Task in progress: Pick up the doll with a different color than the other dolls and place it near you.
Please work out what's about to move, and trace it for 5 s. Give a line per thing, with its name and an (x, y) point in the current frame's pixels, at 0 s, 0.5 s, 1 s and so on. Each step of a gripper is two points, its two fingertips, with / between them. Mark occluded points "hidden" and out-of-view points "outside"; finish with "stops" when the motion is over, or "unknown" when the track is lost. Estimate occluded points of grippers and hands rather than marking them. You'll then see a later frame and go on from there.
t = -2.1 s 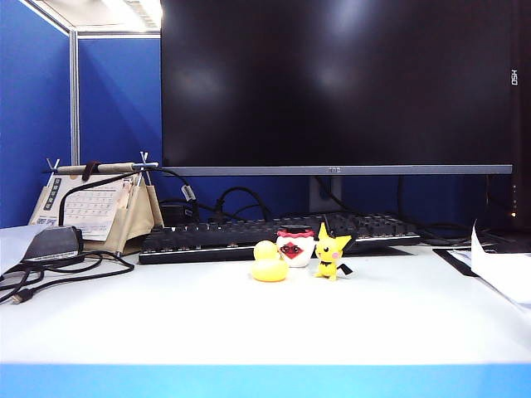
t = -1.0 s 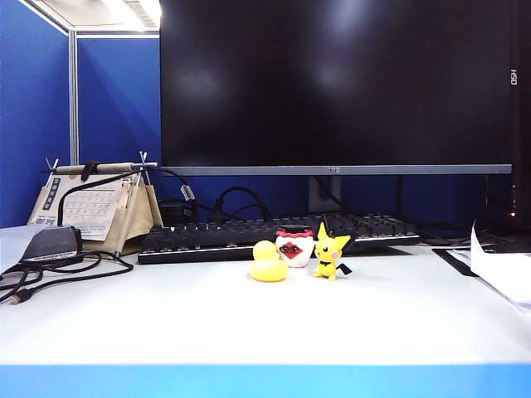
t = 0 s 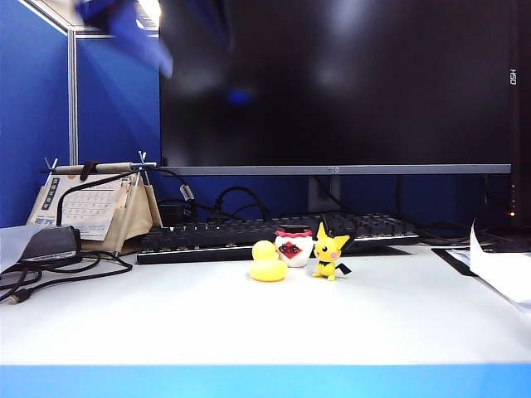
white and red doll with glasses and graduation cap: (295, 246) (295, 246) (295, 246) (295, 246) (295, 246) (295, 246) (295, 246) (295, 246) (294, 246) (292, 246) (289, 221)
robot's left gripper: (171, 61)/(228, 41) (231, 71)/(279, 30) (290, 143)/(343, 102) (285, 214)/(340, 186) (266, 206)/(318, 187) (281, 229)/(333, 213) (287, 254)/(340, 239) (288, 262)/(340, 250) (288, 264)/(337, 254) (300, 265)/(331, 257) (302, 243)/(333, 237)

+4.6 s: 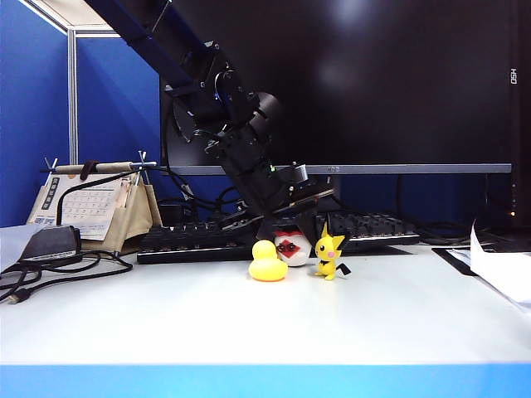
white and red doll with glasses and graduation cap: (292, 246) (289, 215) (291, 173) (300, 136) (287, 117) (229, 89) (247, 145) (302, 238) (295, 272) (291, 286) (293, 290)
robot's left gripper: (300, 265)/(332, 257) (299, 234)/(329, 228) (289, 191)/(320, 183) (313, 141)/(347, 130) (301, 142)/(337, 132) (214, 109)/(251, 96) (277, 168)/(324, 149) (309, 254)/(359, 245) (290, 304)/(341, 301) (296, 297)/(346, 293) (286, 313)/(353, 307)

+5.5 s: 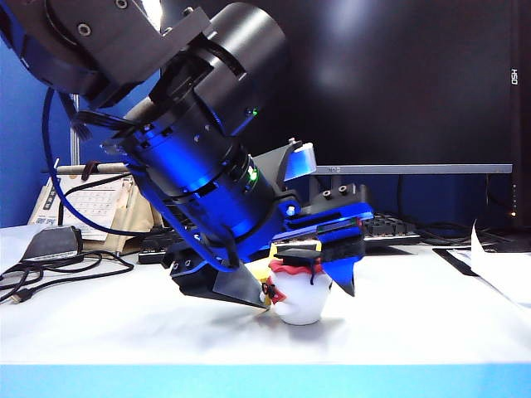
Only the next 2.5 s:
robot's left gripper: (278, 313)/(365, 304) (283, 235)/(359, 219) (252, 15)/(255, 13) (65, 24)/(69, 23) outside outside

